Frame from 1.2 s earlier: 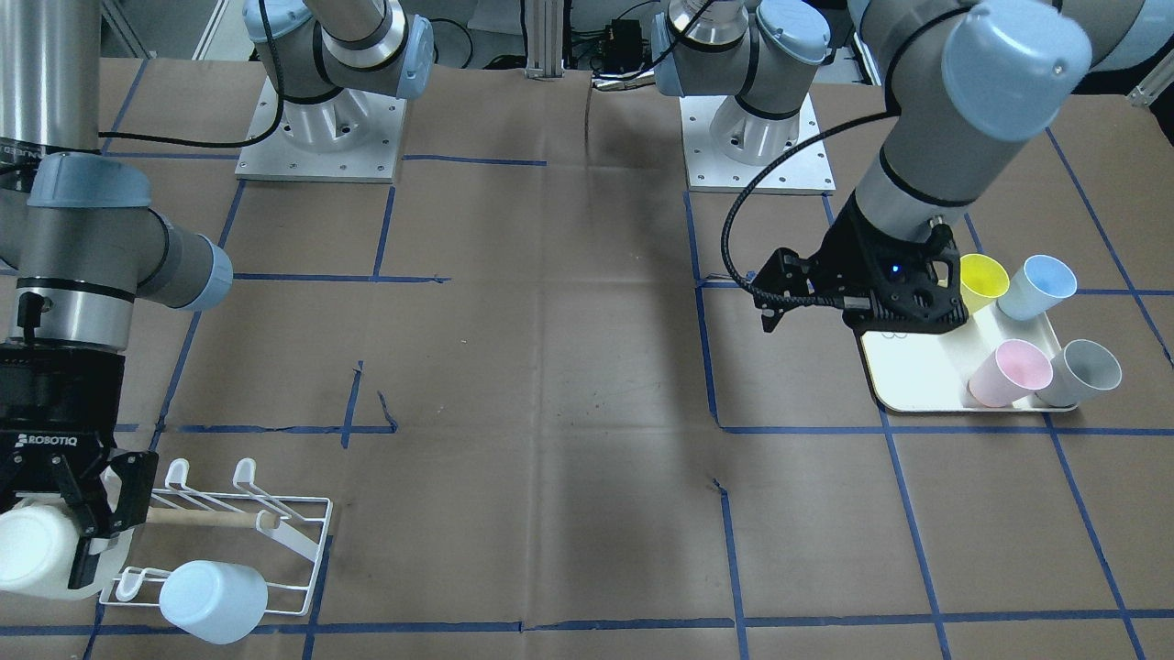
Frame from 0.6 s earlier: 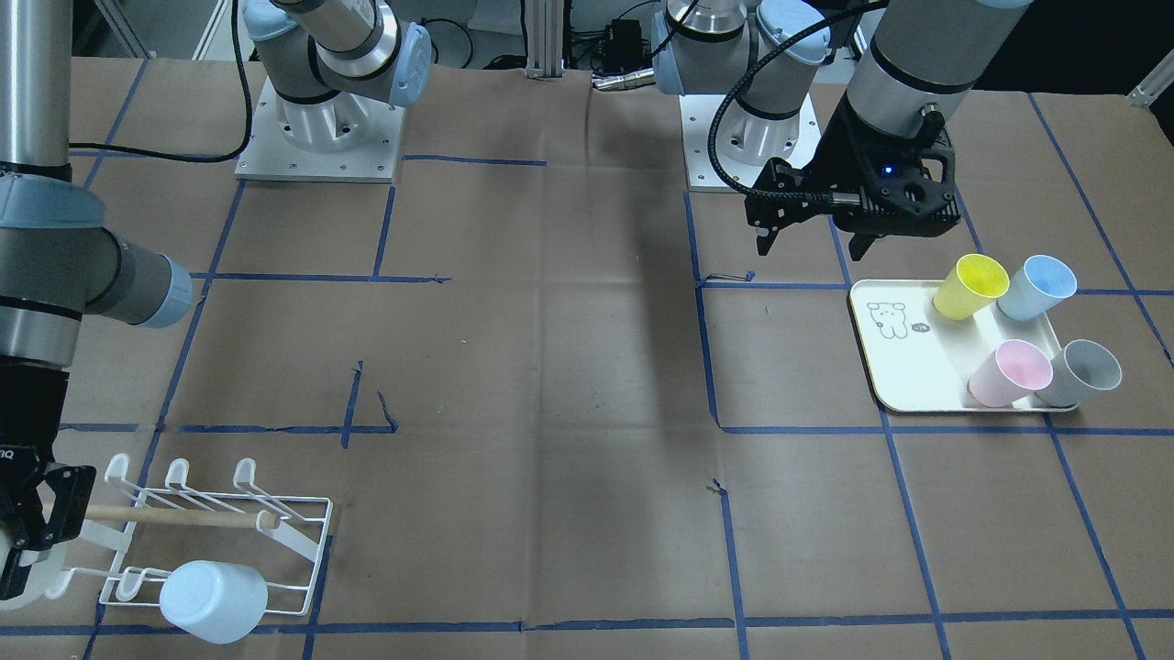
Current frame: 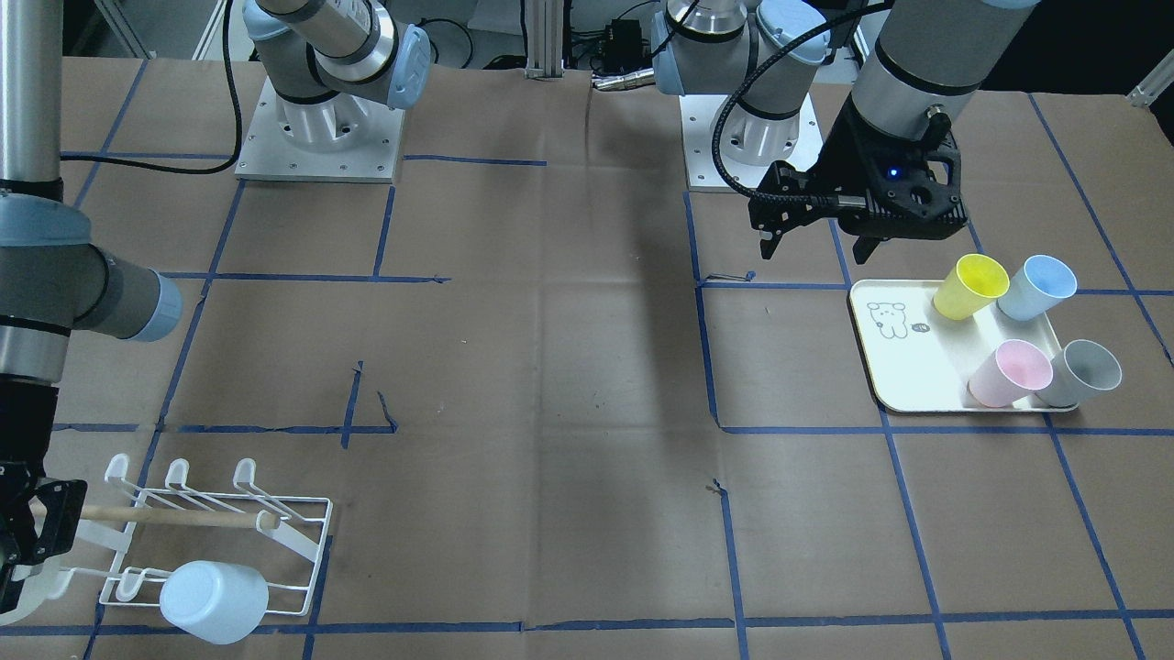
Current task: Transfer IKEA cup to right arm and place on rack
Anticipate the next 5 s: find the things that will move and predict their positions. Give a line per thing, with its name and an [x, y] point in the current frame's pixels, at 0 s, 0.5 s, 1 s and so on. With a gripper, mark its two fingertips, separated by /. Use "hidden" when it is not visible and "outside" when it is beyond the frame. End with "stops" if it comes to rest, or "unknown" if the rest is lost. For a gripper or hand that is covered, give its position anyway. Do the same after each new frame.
white cup: [0, 587] [10, 588] [20, 589] [31, 590] [50, 586] [69, 583] [86, 579] stops
robot's right gripper: [9, 632]/outside [30, 633]/outside [49, 625]/outside [56, 624]/outside [66, 614]/outside [46, 596]/outside [83, 517]/outside [203, 405]/[102, 412] [326, 283]/[241, 297] [335, 191]/[249, 204] [331, 169]/[242, 180]

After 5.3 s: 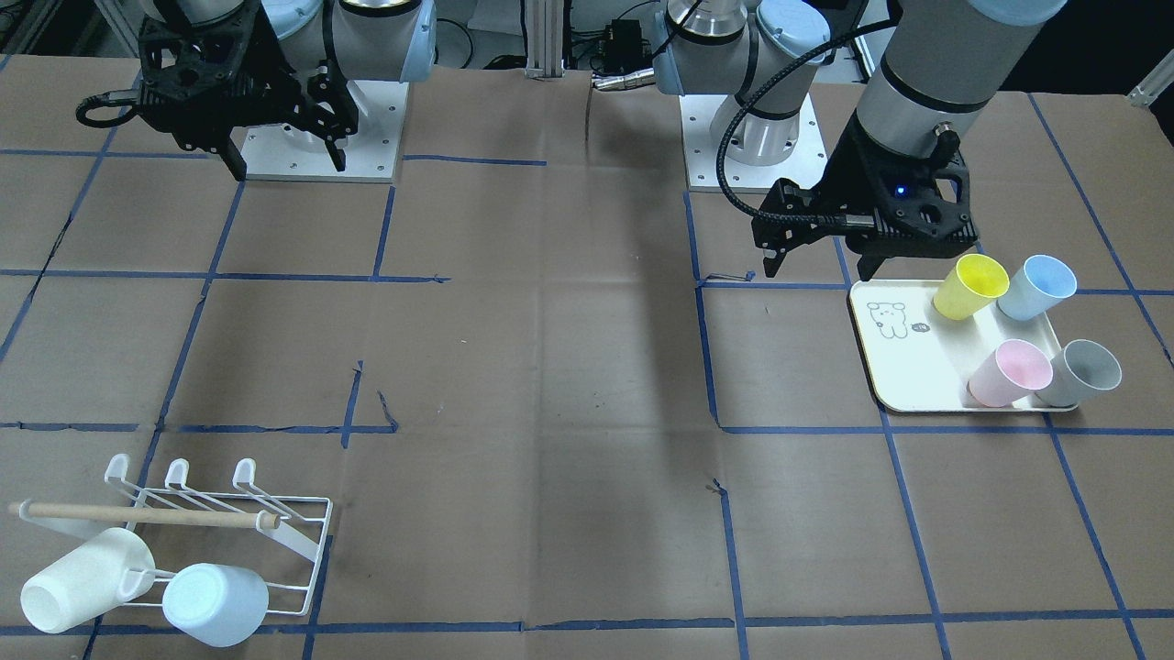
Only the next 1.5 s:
robot's right gripper: [339, 168]/[250, 176] [346, 187]/[256, 188] stops

